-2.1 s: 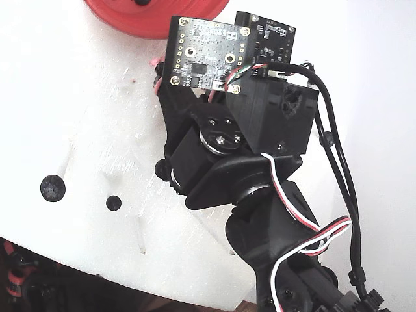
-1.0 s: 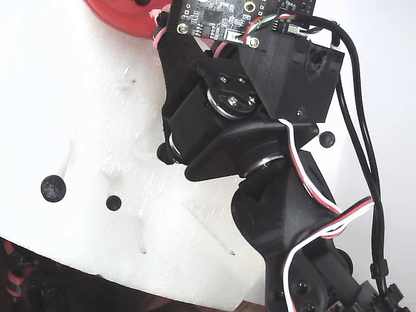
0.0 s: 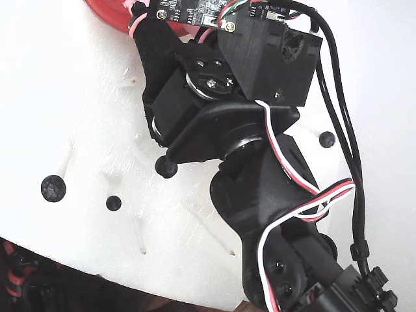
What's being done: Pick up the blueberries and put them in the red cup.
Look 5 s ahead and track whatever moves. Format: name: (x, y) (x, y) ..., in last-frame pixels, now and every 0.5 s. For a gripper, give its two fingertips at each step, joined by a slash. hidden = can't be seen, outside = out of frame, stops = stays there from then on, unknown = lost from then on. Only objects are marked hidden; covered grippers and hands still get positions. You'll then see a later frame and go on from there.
gripper: (132, 3)/(172, 0) (139, 17)/(180, 13) (137, 40)/(179, 34) (148, 80)/(188, 74) (136, 115)/(176, 107) (135, 130)/(173, 121) (131, 147)/(167, 137) (138, 148)/(172, 139) (139, 154)/(168, 146) (140, 158)/(166, 150) (149, 149)/(176, 142)

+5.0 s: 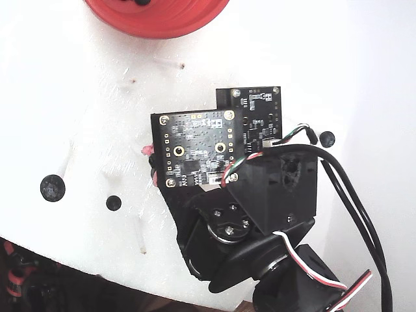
gripper: (150, 148)/(177, 141) (153, 130)/(188, 122) (148, 139)/(187, 130) (144, 154)/(182, 145) (141, 158)/(175, 149) (141, 157)/(169, 149) (146, 152)/(172, 146) (157, 136)/(184, 131) (171, 100)/(199, 96) (167, 58)/(197, 55) (154, 24)/(182, 21)

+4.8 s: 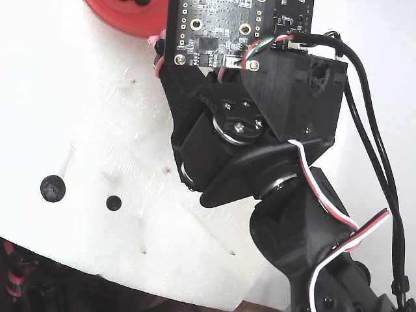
gripper: (157, 39)/(186, 36) (150, 8)/(177, 5) (145, 7)/(176, 3) (140, 5)/(175, 2) (135, 11)/(174, 6) (132, 41)/(174, 35) (129, 71)/(173, 64) (110, 113)/(158, 103) (84, 154)/(132, 141) (55, 194)/(101, 175) (45, 198)/(89, 178)

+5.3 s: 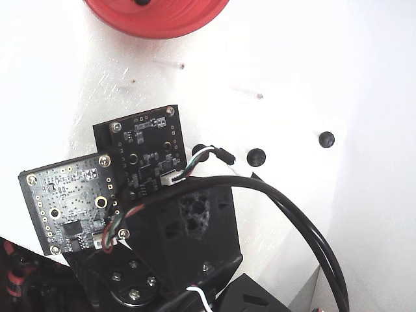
gripper: (36, 195)/(78, 176) (23, 203)/(64, 183) (17, 202)/(57, 182) (14, 199)/(53, 180) (16, 192)/(53, 175) (21, 186)/(53, 172) (24, 179)/(54, 167) (27, 172)/(56, 162) (32, 163)/(62, 153) (39, 153)/(69, 144) (55, 118)/(88, 111)

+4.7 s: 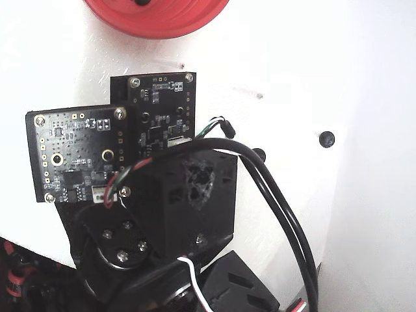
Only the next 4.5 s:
red cup: (156, 12) (156, 12) (156, 12) (156, 12) (156, 12) (156, 16) (151, 18) (146, 18) stops
gripper: (42, 149)/(72, 140) (68, 97)/(102, 92) (115, 46)/(148, 43) (127, 21)/(158, 18) (126, 8)/(164, 5) (134, 9)/(176, 7) (157, 10)/(199, 10) (179, 23)/(219, 25) (191, 60)/(231, 62) (204, 96)/(242, 99)

